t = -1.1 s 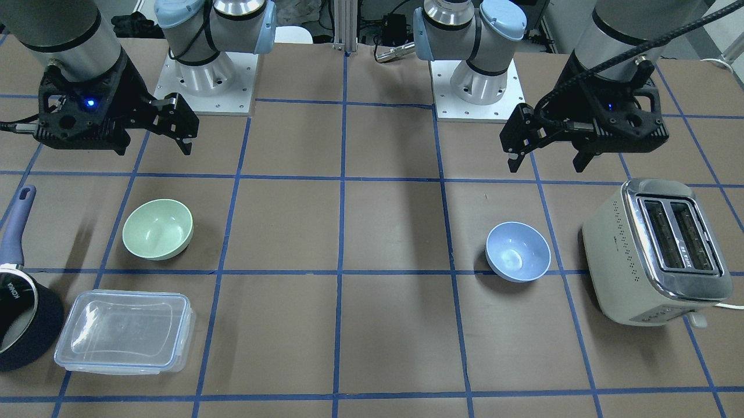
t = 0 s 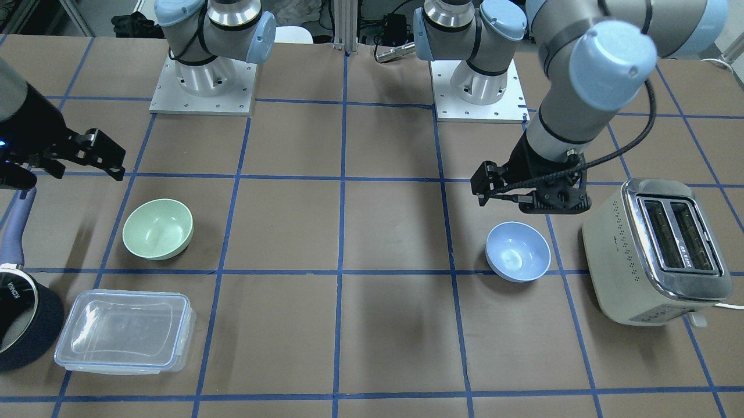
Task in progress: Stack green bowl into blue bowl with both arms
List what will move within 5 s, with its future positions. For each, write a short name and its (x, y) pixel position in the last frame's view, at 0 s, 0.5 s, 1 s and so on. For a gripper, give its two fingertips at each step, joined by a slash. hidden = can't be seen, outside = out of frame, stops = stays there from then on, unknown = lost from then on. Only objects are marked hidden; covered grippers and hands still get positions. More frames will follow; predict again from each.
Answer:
green bowl: (158, 229) (158, 229) (158, 229) (153, 228) (141, 225) (128, 222) (140, 223) (170, 228) (255, 228) (335, 227) (337, 233)
blue bowl: (517, 252) (517, 252) (517, 252) (492, 250) (434, 246) (375, 242) (346, 243) (340, 248) stops
robot's left gripper: (531, 203)/(482, 203) (504, 233)/(463, 234) (493, 237)/(471, 238) (488, 253)/(486, 253) (420, 246)/(417, 246) (329, 238)/(327, 238) (315, 243)/(312, 243) (351, 240)/(312, 239) (476, 222)/(422, 215) (546, 185)/(490, 176) (549, 178)/(492, 174)
robot's right gripper: (123, 177)/(67, 175) (116, 215)/(66, 217) (134, 220)/(92, 224) (145, 224)/(109, 227) (134, 225)/(129, 225) (105, 226)/(103, 226) (106, 226)/(104, 226) (142, 231)/(140, 231) (232, 230)/(230, 231) (309, 227)/(307, 227) (318, 231)/(311, 231)

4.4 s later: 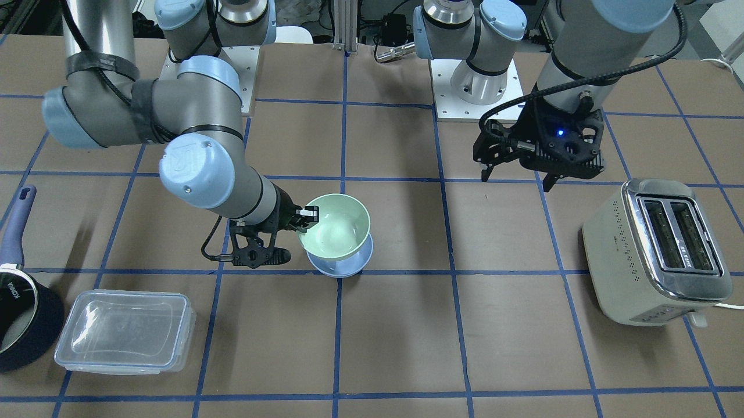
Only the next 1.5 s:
green bowl: (335, 226) (336, 233) (338, 239) (339, 244)
robot's left gripper: (541, 189)/(485, 180) (549, 177)/(493, 172) (548, 185)/(492, 181) (555, 177)/(497, 171)
robot's right gripper: (303, 227)/(301, 227) (316, 229)/(313, 229) (311, 244)/(278, 244) (226, 222)/(176, 219)

